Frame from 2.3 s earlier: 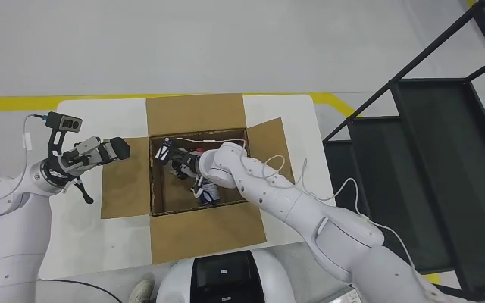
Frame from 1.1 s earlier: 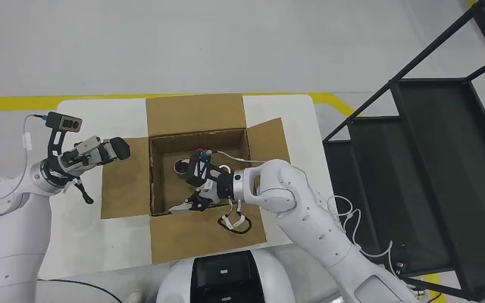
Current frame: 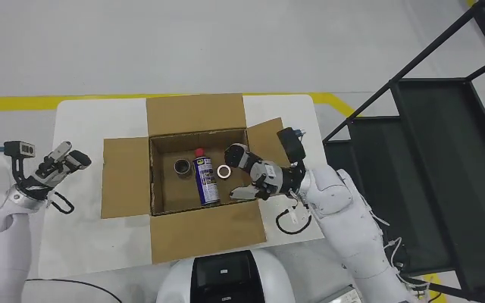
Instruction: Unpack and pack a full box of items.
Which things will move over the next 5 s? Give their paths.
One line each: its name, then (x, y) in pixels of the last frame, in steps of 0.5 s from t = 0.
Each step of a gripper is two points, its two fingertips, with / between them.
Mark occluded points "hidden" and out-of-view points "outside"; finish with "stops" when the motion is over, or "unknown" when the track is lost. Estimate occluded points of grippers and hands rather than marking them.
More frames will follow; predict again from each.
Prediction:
robot's left gripper: (88, 152)/(67, 144) (118, 149)/(93, 141) (145, 145)/(117, 140) (164, 154)/(146, 146) (174, 157)/(171, 154) (171, 154)/(155, 151) (104, 124)/(47, 116) (81, 119)/(23, 112) stops
robot's right gripper: (233, 197)/(226, 152) (280, 177)/(282, 144) (290, 171)/(298, 148) (288, 175)/(298, 151) (280, 173)/(291, 151) (277, 170)/(289, 149) (285, 167)/(297, 149) (288, 163)/(303, 152) (274, 167)/(287, 153) (238, 173)/(253, 151) (227, 181)/(238, 156)

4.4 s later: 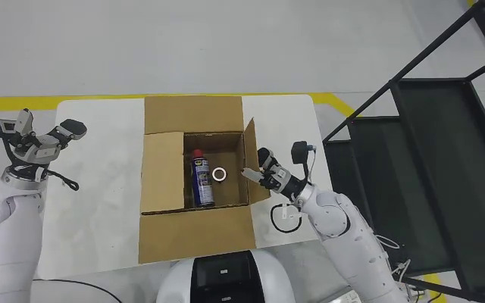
brown cardboard box: (196, 174) (196, 174) (196, 174) (196, 174) (196, 174) (196, 174) (196, 174) (194, 171) (194, 166) stops
robot's left gripper: (81, 119)/(23, 112) (81, 119)/(23, 112) (81, 119)/(23, 112) (81, 119)/(23, 112) (81, 119)/(23, 112) (81, 119)/(23, 112) (81, 119)/(23, 112) (81, 119)/(23, 112) (81, 119)/(23, 112) (81, 119)/(23, 112) (95, 105)/(58, 90)
robot's right gripper: (243, 172)/(257, 152) (233, 180)/(244, 154) (207, 185)/(219, 163) (201, 185)/(214, 164) (238, 198)/(247, 175) (247, 219)/(255, 199) (245, 230)/(256, 215) (236, 258)/(238, 233) (241, 245)/(231, 212) (234, 209)/(233, 186) (217, 214)/(222, 191)

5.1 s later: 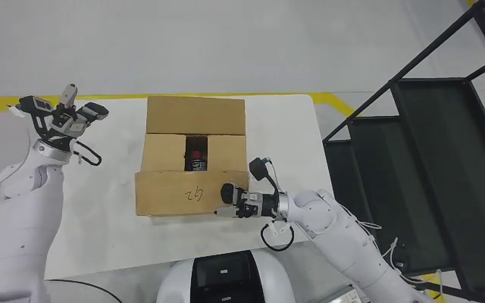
brown cardboard box: (194, 164) (194, 164) (194, 164) (194, 164) (194, 166) (195, 170) (195, 174) stops
robot's left gripper: (103, 103)/(71, 86) (115, 97)/(90, 81) (111, 93)/(100, 77) (141, 101)/(140, 84) (149, 111)/(138, 93) (151, 115)/(136, 98) (155, 130)/(139, 115) (163, 150)/(154, 139) (164, 162)/(160, 155) (158, 172)/(160, 167) (158, 170)/(158, 165)
robot's right gripper: (217, 214)/(222, 191) (216, 213)/(220, 189) (216, 213)/(220, 189) (216, 213)/(220, 189) (216, 213)/(220, 189) (216, 213)/(220, 189) (216, 213)/(220, 189) (214, 207)/(222, 186) (214, 199)/(226, 184) (214, 197)/(226, 182) (229, 193)/(236, 174)

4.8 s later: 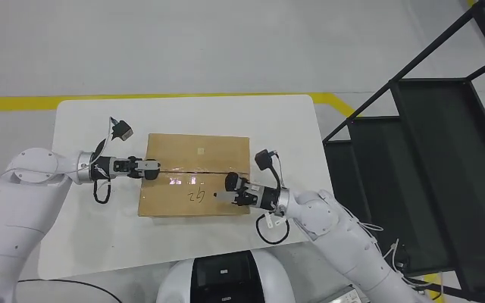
clear packing tape strip: (263, 177) (263, 177) (263, 177) (261, 175) (261, 173) (259, 170) (257, 167) (263, 166) (268, 165) (268, 163) (258, 160)
robot's right gripper: (216, 195)/(226, 179) (251, 198)/(259, 182) (246, 200)/(253, 194) (240, 192)/(245, 189) (239, 186)/(245, 183) (248, 181)/(252, 174) (250, 173)/(255, 165) (266, 169)/(269, 160) (278, 164)/(280, 154) (276, 156)/(278, 151) (256, 153)/(256, 152)

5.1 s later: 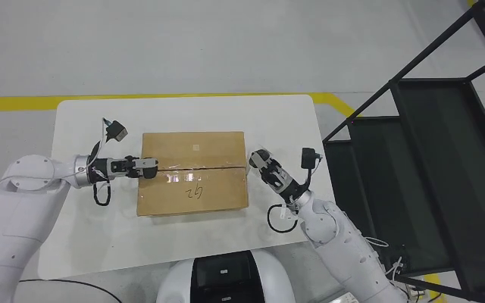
clear packing tape strip: (255, 159) (253, 158) (255, 158) (266, 158) (273, 159) (277, 161) (275, 160) (275, 160) (276, 160) (276, 161) (264, 158)
robot's left gripper: (156, 168)/(155, 162) (129, 158)/(119, 149) (154, 168)/(159, 158) (140, 154)/(129, 143) (158, 172)/(145, 165) (162, 162)/(162, 152) (158, 157)/(149, 146) (159, 170)/(155, 158) (163, 166)/(165, 153) stops
robot's right gripper: (252, 153)/(252, 153) (245, 154)/(245, 154) (247, 154)/(247, 153) (262, 151)/(262, 151) (277, 151)/(277, 151) (284, 151)/(284, 151) (281, 151)/(281, 151) (280, 152)/(280, 152) (284, 153)/(284, 153) (287, 152)/(287, 151) (260, 150)/(260, 150)

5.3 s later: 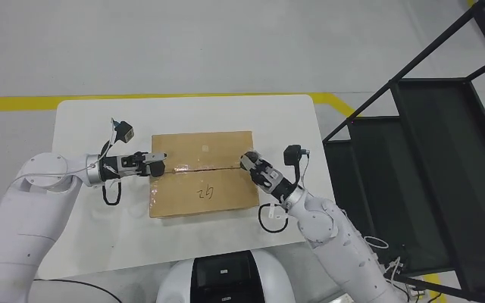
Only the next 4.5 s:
brown cardboard box: (203, 173) (196, 178) stops
clear packing tape strip: (252, 161) (236, 168) (230, 169) (224, 170) (218, 170) (209, 170) (203, 169) (197, 169) (192, 169) (192, 169)
robot's left gripper: (162, 168)/(164, 155) (162, 168)/(164, 155) (162, 168)/(163, 155) (138, 148)/(120, 132) (121, 148)/(94, 130) (119, 149)/(92, 130) (116, 150)/(90, 130) (114, 151)/(87, 132) (118, 150)/(93, 130) (124, 149)/(101, 127)
robot's right gripper: (241, 156)/(241, 156) (221, 166)/(221, 166) (215, 171)/(215, 171) (201, 183)/(221, 167) (176, 191)/(200, 167) (160, 190)/(183, 166) (143, 183)/(166, 163) (128, 179)/(153, 159) (133, 178)/(151, 153) (192, 177)/(205, 158)

